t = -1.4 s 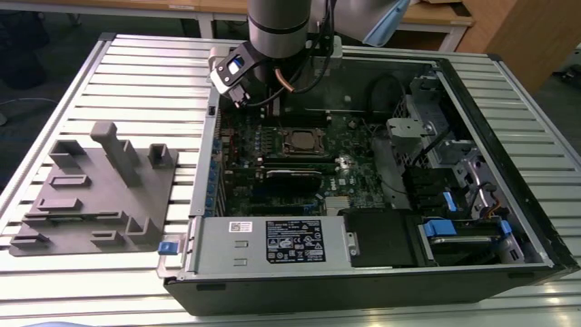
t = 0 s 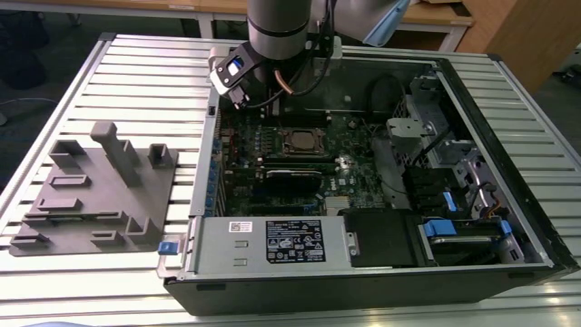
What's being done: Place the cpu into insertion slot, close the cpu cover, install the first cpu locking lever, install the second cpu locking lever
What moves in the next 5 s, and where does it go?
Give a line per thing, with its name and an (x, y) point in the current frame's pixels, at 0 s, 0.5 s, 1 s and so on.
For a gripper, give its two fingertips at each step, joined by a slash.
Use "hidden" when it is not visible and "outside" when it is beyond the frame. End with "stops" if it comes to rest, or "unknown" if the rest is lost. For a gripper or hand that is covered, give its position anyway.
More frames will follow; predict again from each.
gripper: (277, 114)/(277, 114) (276, 114)/(276, 114) (275, 114)/(275, 114) (275, 113)/(275, 113) (273, 112)/(273, 112) (271, 111)/(271, 111) (268, 110)/(268, 110) (266, 109)/(266, 109) stops

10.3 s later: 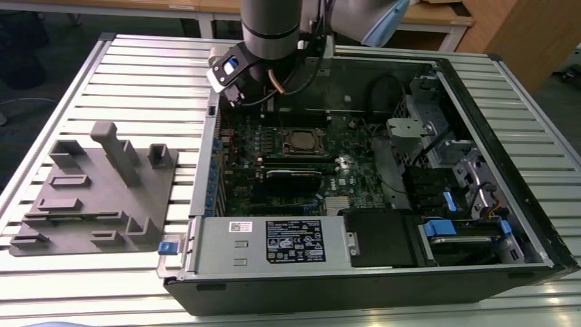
metal cpu locking lever: (281, 119) (285, 119) (290, 120) (295, 120) stops
gripper: (273, 109)/(273, 109) (278, 109)/(278, 109) (285, 110)/(285, 109) (290, 110)/(290, 110) (294, 110)/(294, 110) (296, 113)/(296, 112) (297, 115)/(297, 115) stops

